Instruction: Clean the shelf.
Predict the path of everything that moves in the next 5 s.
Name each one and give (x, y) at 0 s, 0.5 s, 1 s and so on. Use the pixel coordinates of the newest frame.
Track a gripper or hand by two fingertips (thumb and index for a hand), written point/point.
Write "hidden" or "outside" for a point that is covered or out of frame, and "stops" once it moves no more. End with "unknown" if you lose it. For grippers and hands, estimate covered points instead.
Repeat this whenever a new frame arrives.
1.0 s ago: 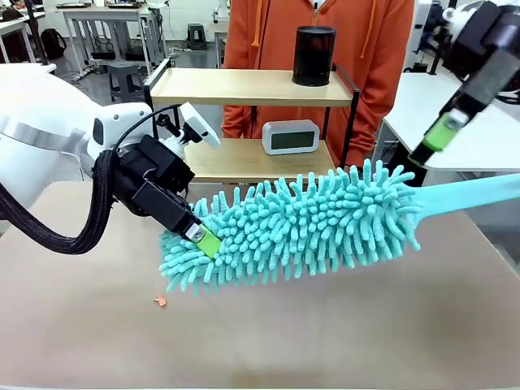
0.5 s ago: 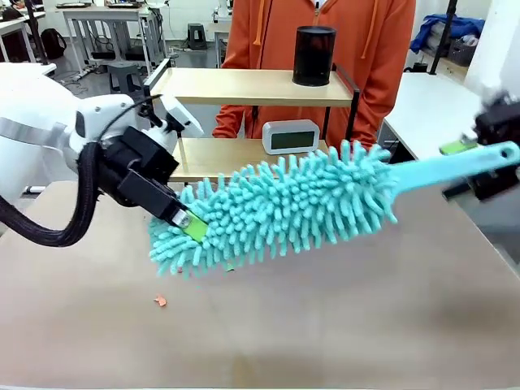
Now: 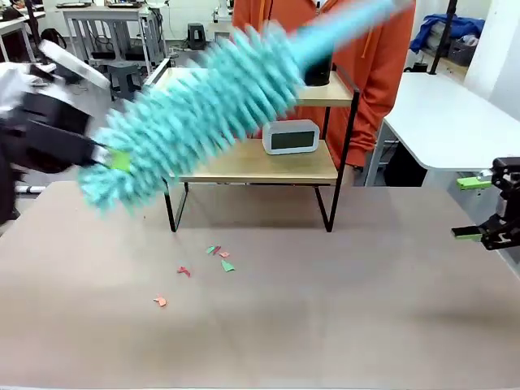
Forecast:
turquoise microfiber duster: (219, 104) (71, 51) (36, 98) (49, 137) (42, 127) (45, 121) (53, 117) (61, 113) (110, 74) (180, 42) (197, 42)
hand on the left: outside outside outside outside (68, 73)/(71, 94) (75, 77)/(80, 95) (87, 82)/(93, 97) (99, 88)/(107, 98) (158, 98)/(170, 108) (213, 108)/(221, 123) (216, 109)/(220, 120)
robot's left gripper: (143, 175)/(152, 178) outside (9, 120)/(12, 127) (28, 134)/(29, 141) (24, 132)/(25, 139) (24, 132)/(26, 140) (19, 124)/(25, 148) (19, 121)/(25, 150) (21, 113)/(38, 157) (86, 201)/(92, 244) (75, 183)/(85, 226)

